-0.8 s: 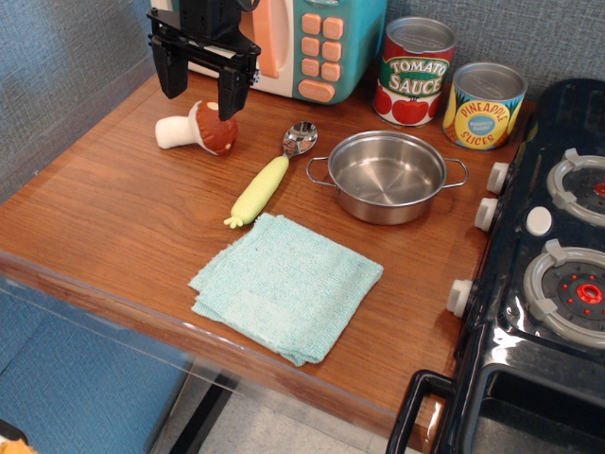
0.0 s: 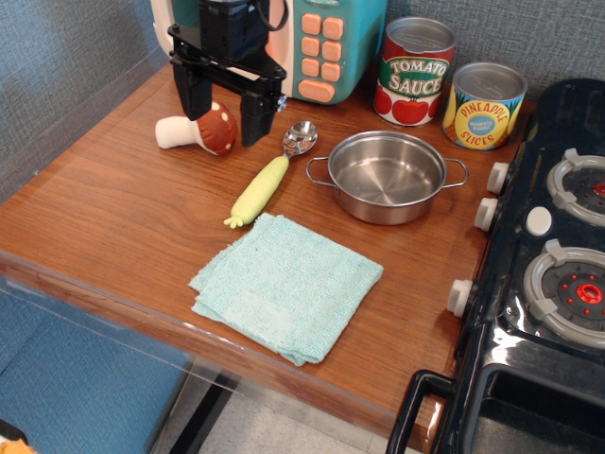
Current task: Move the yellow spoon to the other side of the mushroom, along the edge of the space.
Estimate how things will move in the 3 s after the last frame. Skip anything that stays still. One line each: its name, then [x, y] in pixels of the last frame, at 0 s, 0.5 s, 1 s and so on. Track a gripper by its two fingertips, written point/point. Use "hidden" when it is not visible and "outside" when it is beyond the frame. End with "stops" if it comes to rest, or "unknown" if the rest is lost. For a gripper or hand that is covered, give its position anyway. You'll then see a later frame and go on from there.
spoon with yellow handle: [272, 175] [272, 175] [274, 176] [207, 117] [158, 91] [134, 112] [110, 133]
black robot gripper: [196, 119]/[251, 145] [227, 177]/[283, 196] [250, 191]/[295, 204] [183, 131]/[219, 143] [133, 103]/[164, 114] [109, 123]/[138, 135] [85, 144]/[112, 156]

